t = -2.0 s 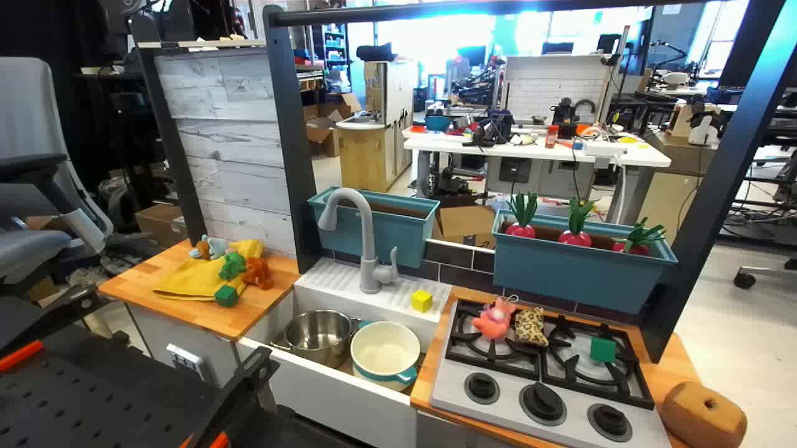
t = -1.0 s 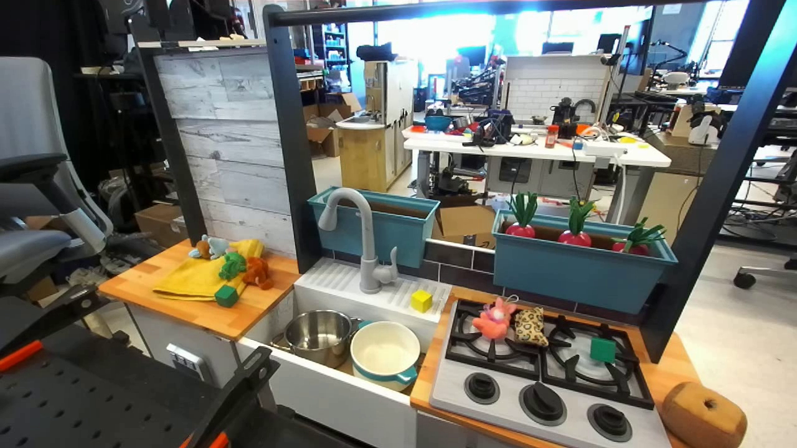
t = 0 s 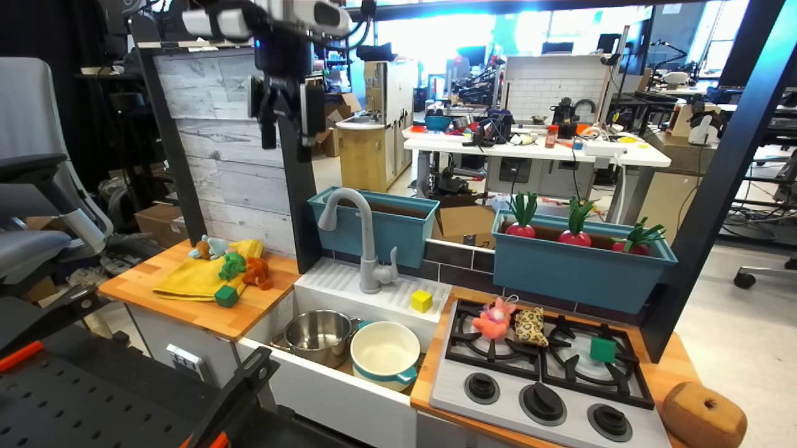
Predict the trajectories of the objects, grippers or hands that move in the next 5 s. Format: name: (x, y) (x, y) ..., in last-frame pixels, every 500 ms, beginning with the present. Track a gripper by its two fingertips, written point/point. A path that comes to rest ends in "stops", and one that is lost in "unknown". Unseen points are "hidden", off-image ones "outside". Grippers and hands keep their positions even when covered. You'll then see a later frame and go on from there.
green cube: (227, 296) (227, 296) (227, 296) (227, 296) (226, 296) (235, 288) (300, 283) (310, 316) (324, 334) stops
gripper: (305, 162)/(272, 151) (279, 260)/(248, 249) (271, 279)/(241, 269) (248, 286)/(217, 272) (237, 303)/(215, 293) (243, 299)/(229, 292) (311, 288)/(300, 281) (317, 328)/(309, 321) (319, 320)/(304, 308) (293, 291)/(266, 283) (273, 275)/(242, 268)

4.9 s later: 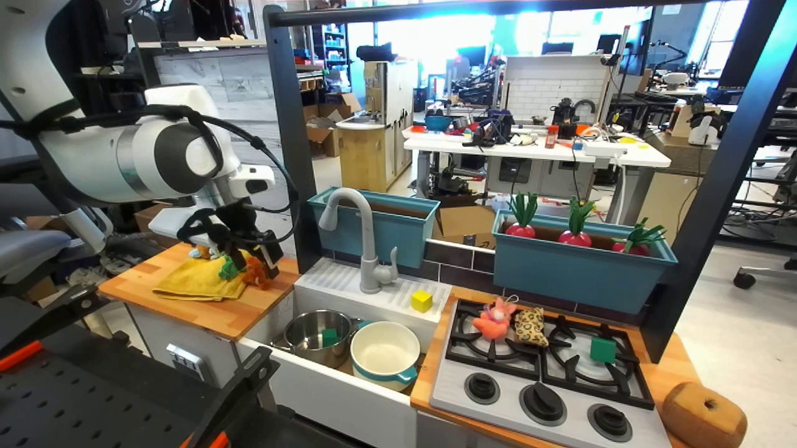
brown plush toy: (257, 273) (257, 271) (264, 276) (307, 280) (309, 326) (309, 332) stops
gripper: (275, 275)/(244, 268) (267, 277)/(248, 273) (266, 289)/(260, 287) (302, 288)/(296, 286) (308, 302)/(291, 293) (271, 263)/(240, 250) (265, 259)/(233, 246) (241, 256)/(213, 243) (240, 257)/(228, 251) (237, 251)/(233, 249) (239, 248)/(231, 243)

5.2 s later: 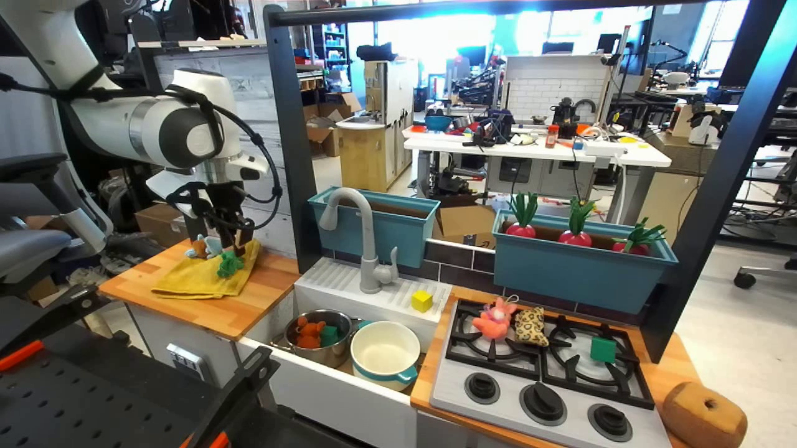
green plush toy: (230, 263) (228, 265) (234, 260) (265, 256) (361, 285) (389, 312) (390, 364) stops
gripper: (241, 255)/(228, 247) (240, 275)/(218, 262) (239, 269)/(229, 264) (265, 263)/(261, 260) (360, 292)/(356, 288) (392, 300)/(388, 296) (396, 294)/(385, 279) (313, 266)/(291, 251) (236, 239)/(211, 227) (218, 246)/(192, 232) (217, 250)/(194, 239)

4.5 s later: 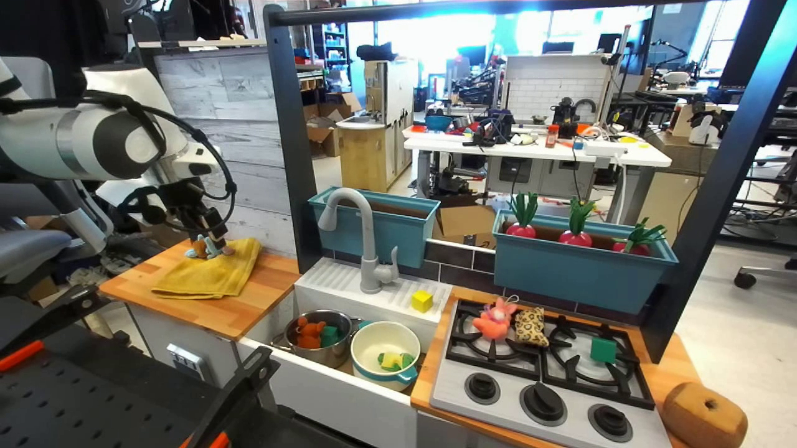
blue plush elephant: (208, 248) (205, 246) (203, 244) (214, 245) (280, 258) (346, 270) (380, 291) (365, 326) (362, 333) stops
gripper: (221, 246)/(195, 232) (216, 249)/(191, 237) (219, 253)/(208, 248) (199, 241)/(195, 240) (253, 255)/(251, 253) (371, 286)/(369, 282) (372, 279)/(367, 263) (355, 264)/(348, 244) (348, 256)/(338, 238) (397, 291)/(378, 277) (436, 307)/(395, 300)

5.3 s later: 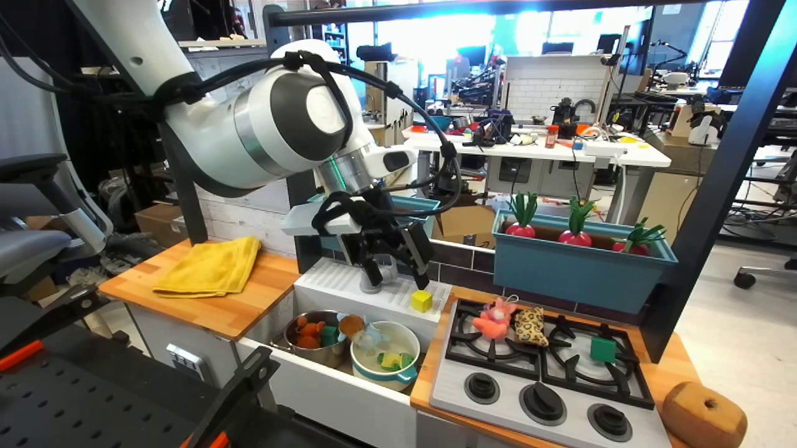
yellow cube: (421, 300) (421, 300) (421, 300) (421, 300) (421, 300) (420, 303) (414, 315) (401, 335) (388, 355) (382, 367) (384, 368)
gripper: (424, 286)/(381, 284) (420, 294)/(384, 280) (444, 303)/(412, 282) (448, 307)/(417, 286) (447, 313)/(418, 293) (436, 311)/(421, 301) (433, 336)/(418, 326) (413, 353)/(396, 344) (392, 353)/(358, 337) (376, 333)/(335, 316) (369, 324)/(334, 311)

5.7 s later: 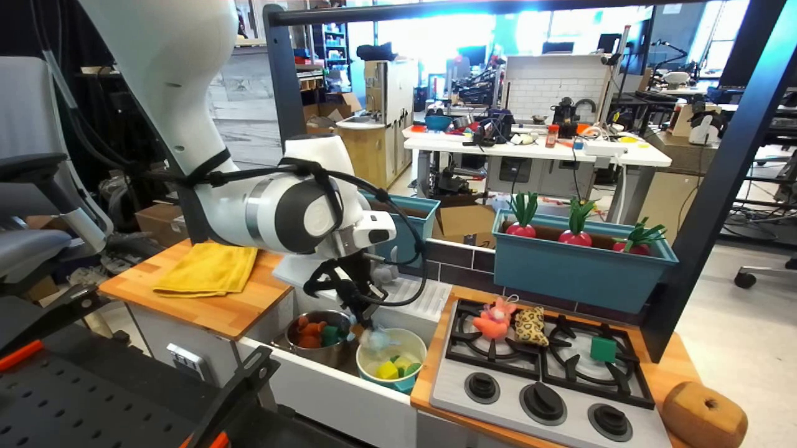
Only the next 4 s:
blue plush elephant: (375, 337) (384, 343) (394, 349) (401, 353) stops
pink plush toy: (494, 320) (494, 320) (494, 320) (494, 320) (494, 320) (494, 321) (481, 315) (446, 298) (426, 289)
gripper: (368, 328)/(362, 325) (414, 325)/(408, 322) (403, 333)/(390, 325) (447, 308)/(417, 287) (508, 312)/(485, 290) (499, 325)/(487, 309) (503, 319)/(498, 312) (474, 274)/(466, 268) (413, 302)/(405, 296)

